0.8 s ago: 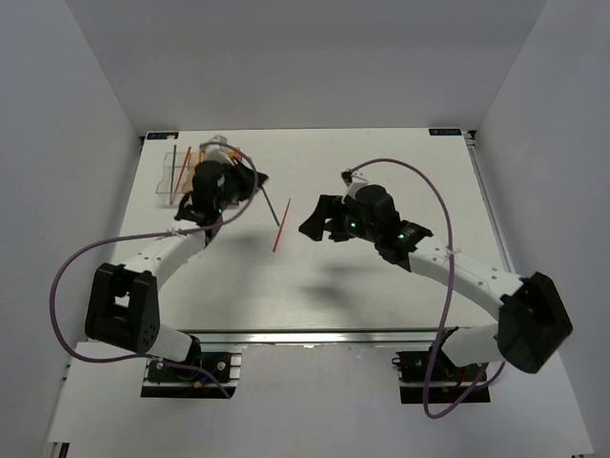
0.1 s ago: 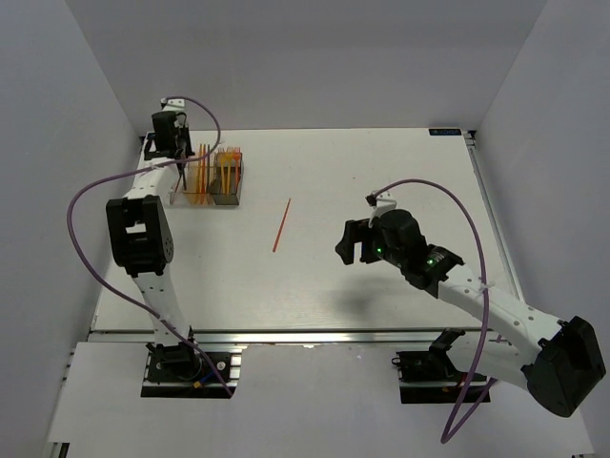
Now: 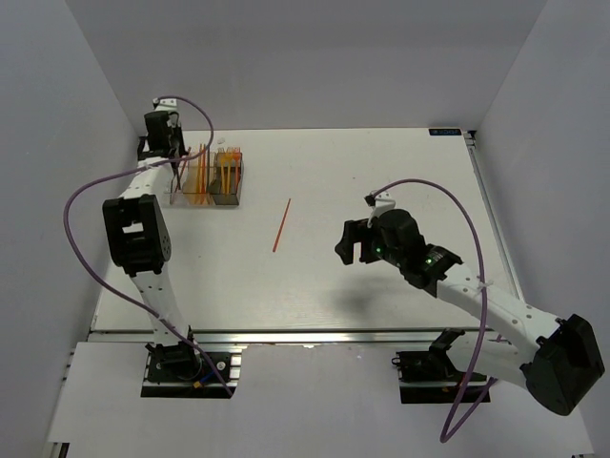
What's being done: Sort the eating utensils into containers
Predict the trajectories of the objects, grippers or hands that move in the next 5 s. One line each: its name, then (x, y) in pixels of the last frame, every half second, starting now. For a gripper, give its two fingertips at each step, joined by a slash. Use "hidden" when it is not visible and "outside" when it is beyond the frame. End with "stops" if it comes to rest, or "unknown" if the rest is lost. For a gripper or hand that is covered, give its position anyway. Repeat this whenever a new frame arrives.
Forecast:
red-orange chopstick: (282, 225) (282, 225) (282, 225) (282, 225) (286, 226) (299, 235) (306, 244) (289, 242) (275, 245) hidden (168, 162)
robot's left gripper: (176, 145)/(176, 145) (171, 146)/(171, 146) (154, 152)/(181, 149) (117, 139)/(148, 121) (143, 189)/(171, 172) (172, 191)/(198, 177) (249, 246)/(263, 236) (278, 236)/(286, 229) (283, 211)/(283, 211) (183, 133)/(183, 133) (158, 132)/(158, 132)
robot's right gripper: (336, 248)/(362, 241) (330, 256)/(355, 249) (317, 241)/(343, 235) (274, 223)/(296, 222) (279, 230)/(288, 229) (300, 242)/(300, 242) (313, 243)/(313, 243) (291, 243)/(291, 243) (276, 248)/(294, 241) (327, 237)/(352, 232) (332, 255)/(356, 245)

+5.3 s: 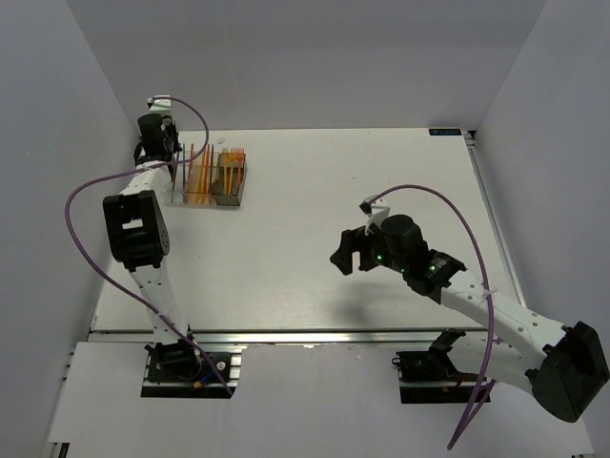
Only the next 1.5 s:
robot's left gripper: (167, 137)/(167, 137) (144, 131)/(173, 127) (130, 186)/(160, 168) (155, 233)/(185, 219)
robot's right gripper: (331, 257)/(355, 247) (333, 252)/(358, 243) (366, 226)/(398, 223) (391, 239)/(424, 238)

